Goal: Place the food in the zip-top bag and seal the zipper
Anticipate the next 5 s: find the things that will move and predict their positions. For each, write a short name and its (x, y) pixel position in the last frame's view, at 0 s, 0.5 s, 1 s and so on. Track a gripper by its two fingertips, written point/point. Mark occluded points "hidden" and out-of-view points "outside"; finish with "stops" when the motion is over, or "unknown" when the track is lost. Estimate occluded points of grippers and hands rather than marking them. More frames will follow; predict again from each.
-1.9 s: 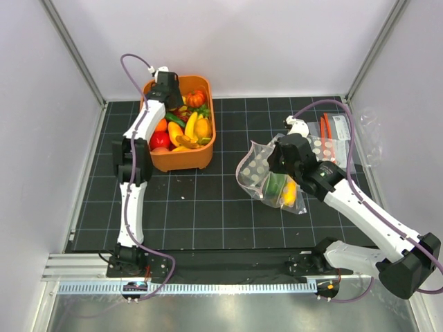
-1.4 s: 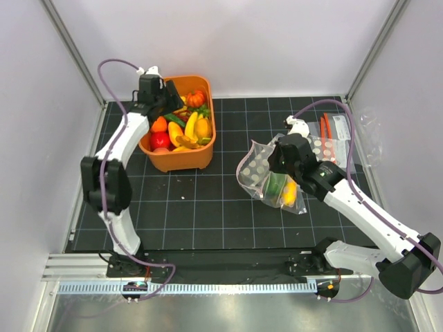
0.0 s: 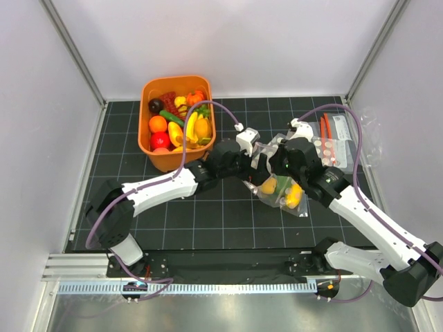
orange ginger root: (188, 142) hidden (188, 142) (190, 145) (192, 148) (193, 148) (193, 148) (194, 145) (191, 130) (191, 129) (214, 142)
robot's left gripper: (250, 164)/(270, 175) (222, 139)/(245, 148) (176, 127)/(201, 128) (173, 134)/(197, 133) (182, 137)/(190, 137) (171, 125)/(195, 122) (183, 148)/(202, 137) (190, 145)/(196, 137) (185, 119)/(187, 115) (186, 111)/(189, 108) (211, 118)/(214, 119)

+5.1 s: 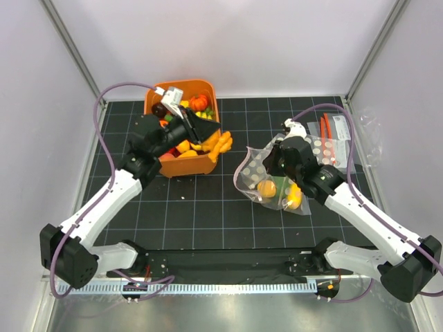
clear zip-top bag: (271, 179) (268, 180) (257, 180) (264, 182) (258, 183) (245, 178) (261, 171) (271, 174) stops
round yellow-orange fruit: (267, 189) (262, 190) (251, 187) (256, 185) (245, 186) (230, 179) (246, 175) (264, 178) (264, 181) stops
orange ginger root: (218, 145) (239, 167) (251, 166) (270, 180) (266, 187) (247, 182) (260, 179) (278, 184) stops
green pepper: (280, 187) (275, 187) (264, 187) (266, 191) hidden hidden (262, 172) hidden hidden hidden hidden
oblong yellow fruit: (293, 196) (288, 197) (272, 201) (273, 205) (263, 209) (242, 202) (253, 200) (276, 203) stops
bunch of bananas: (201, 131) (201, 131) (201, 131) (201, 131) (201, 131) (201, 131) (201, 131) (201, 131) (201, 132) (200, 132) (199, 121)
robot's left gripper: (217, 122)/(220, 123) (245, 148)/(248, 151) (251, 146)/(256, 147) (249, 151)/(270, 157) (244, 154)/(266, 160) (232, 140)/(254, 147) (252, 142)/(267, 146) (185, 95)/(209, 90) (187, 110)/(208, 110) (191, 115)/(195, 115) (181, 99)/(185, 99)
robot's right gripper: (264, 162)/(265, 162) (260, 164)/(260, 164) (260, 159)/(260, 159) (270, 156)/(271, 156) (277, 157)/(277, 157) (271, 156)/(271, 156) (283, 157)/(283, 158) (291, 156)/(292, 157) stops

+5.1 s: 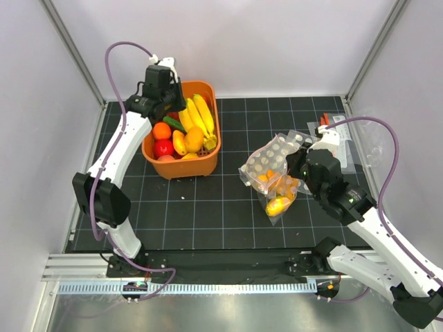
round yellow-orange fruit: (263, 182) (263, 182) (263, 182) (263, 182) (263, 182) (262, 183) (262, 183) (266, 183) (263, 183) (272, 188) (274, 190)
orange ginger root: (278, 185) (278, 185) (278, 185) (278, 185) (278, 185) (278, 185) (278, 185) (281, 187) (281, 188) (287, 189) (289, 190)
yellow-orange mango: (179, 142) (180, 141) (180, 142) hidden (166, 113) (205, 135) (246, 159) (263, 157) (268, 152) (272, 164) (275, 184)
oblong yellow fruit: (278, 205) (278, 205) (278, 205) (278, 205) (278, 205) (278, 206) (278, 206) (280, 206) (281, 207) (287, 208) (290, 208)
bunch of bananas: (199, 120) (197, 129) (202, 132) stops
robot's left gripper: (181, 103)/(185, 103) (171, 106)/(192, 103) (169, 142)/(193, 142) (175, 154)/(188, 154) (163, 131)/(178, 129) (198, 148)/(211, 150) (238, 172)/(248, 181) (254, 171)/(265, 180) (256, 164)/(269, 173) (254, 168)/(272, 180) (248, 158)/(269, 171)

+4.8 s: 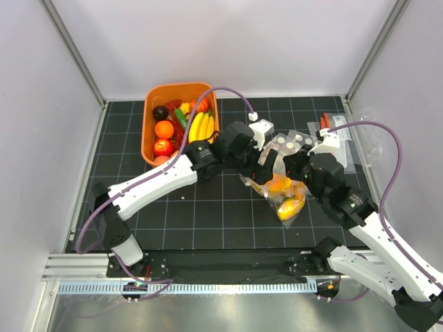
clear zip-top bag: (278, 182) (276, 180) (275, 182) (269, 184) (250, 179) (240, 172) (239, 172) (238, 179) (236, 186) (235, 188) (236, 190)
round yellow-orange fruit: (274, 190) (272, 190) (270, 192) (265, 193) (250, 190) (240, 188) (240, 188) (233, 192) (227, 201) (227, 205) (230, 209)
orange ginger root: (289, 190) (289, 191) (288, 191) (283, 190) (266, 185) (258, 174) (258, 176) (248, 188) (240, 195) (239, 198) (240, 200)
yellow-orange mango: (276, 184) (273, 185) (268, 187) (263, 190) (244, 184) (232, 178) (236, 178) (233, 184) hidden hidden (240, 181)
oblong yellow fruit: (290, 208) (289, 208) (290, 208) (287, 208) (269, 203) (256, 199) hidden (251, 210) (248, 216) (249, 217) (251, 217)
robot's left gripper: (252, 164)/(273, 177) (231, 147)/(257, 156) (224, 171)/(245, 182) (237, 175)/(237, 175) (215, 162)/(215, 162) (207, 158)/(207, 158) (208, 159)/(208, 159) (204, 159)/(217, 160) (198, 158)/(214, 162) (203, 157)/(220, 168) (228, 176)/(234, 196)
robot's right gripper: (286, 158)/(286, 158) (285, 159)/(286, 159) (275, 160)/(276, 160) (259, 165)/(260, 165) (236, 176)/(250, 168) (218, 202)/(229, 187) (218, 193)/(225, 187) (225, 185)/(226, 184) (235, 182)/(237, 180) (236, 188)/(238, 187) (240, 195)/(242, 194)

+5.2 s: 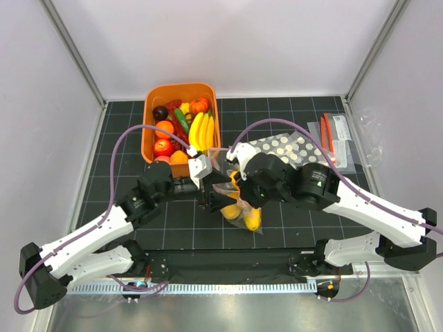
clear zip-top bag: (236, 190) (243, 193) (237, 186) (227, 187) (228, 188) (228, 188) (224, 194) (222, 199) stops
round yellow-orange fruit: (231, 210) (239, 216) (241, 210) (237, 206) (237, 207) (236, 208) (234, 213) (231, 217) stops
orange ginger root: (241, 201) (242, 202) (241, 196) (233, 194) (233, 195) (234, 196) (232, 201) (231, 205) (230, 208) stops
yellow-orange mango: (240, 181) (239, 184) (236, 182) (226, 181) (226, 182) (225, 184) (223, 186) (223, 189) (224, 192) stops
green pepper: hidden (239, 207) (232, 204) (224, 207) (224, 209) (224, 210) (221, 212) stops
oblong yellow fruit: (253, 217) (260, 217) (258, 209) (249, 199) (252, 200) (252, 202) (250, 209) (249, 215) stops
robot's left gripper: (232, 180)/(237, 200) (236, 190)/(236, 190) (228, 180)/(228, 180) (228, 180)/(228, 180) (229, 183)/(229, 183) (228, 183)/(228, 183) (213, 168)/(224, 187) (227, 177)/(235, 203) (232, 186)/(236, 208) (238, 200)/(238, 201) (238, 199)/(238, 201)
robot's right gripper: (242, 196)/(244, 194) (243, 199)/(252, 188) (247, 200)/(262, 184) (242, 190)/(256, 177) (240, 181)/(254, 169) (240, 180)/(240, 180) (238, 189)/(238, 189) (232, 204)/(232, 204) (232, 207)/(232, 207) (235, 205)/(235, 205) (237, 205)/(239, 200)

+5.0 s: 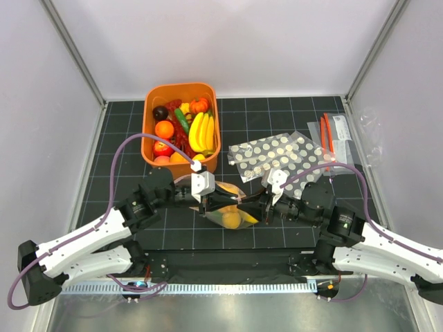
clear zip-top bag: (221, 202) (221, 203) (223, 207) (239, 206) (268, 195) (271, 200) (235, 193) (193, 181) (191, 181) (190, 180) (194, 177)
round yellow-orange fruit: (231, 219) (231, 220) (236, 221) (254, 216) (279, 205) (286, 214) (248, 208) (197, 199) (198, 198) (198, 198) (210, 194)
orange ginger root: (230, 208) (230, 208) (233, 209) (248, 204) (273, 194) (279, 205) (241, 199) (192, 188) (191, 188) (190, 187) (200, 186)
yellow-orange mango: (224, 194) (223, 194) (221, 199) (232, 199) (254, 190) (261, 199) (224, 193) (176, 181) (173, 185) (173, 184) (183, 181)
green pepper: (219, 215) (219, 216) (223, 220) (238, 220) (262, 211) (269, 222) (231, 216) (180, 201) (181, 204) (181, 204) (193, 201)
oblong yellow fruit: (248, 216) (247, 216) (251, 213) (265, 207) (286, 197) (294, 210) (257, 206) (206, 194) (206, 191) (206, 190) (218, 187)
robot's left gripper: (238, 199)/(238, 201) (238, 201)/(238, 202) (238, 200)/(238, 201) (236, 193)/(236, 194) (236, 190)/(237, 191) (236, 187)/(236, 188) (200, 172)/(201, 172) (165, 162)/(166, 162) (159, 162)/(160, 162) (156, 161)/(157, 161) (155, 162)/(156, 161)
robot's right gripper: (237, 205)/(239, 200) (236, 206)/(239, 198) (239, 200)/(239, 200) (266, 180)/(266, 180) (306, 170)/(306, 170) (314, 172)/(314, 172) (293, 167)/(293, 167) (256, 152)/(256, 152) (230, 156)/(249, 148) (214, 161)/(227, 150) (215, 154)/(215, 154)

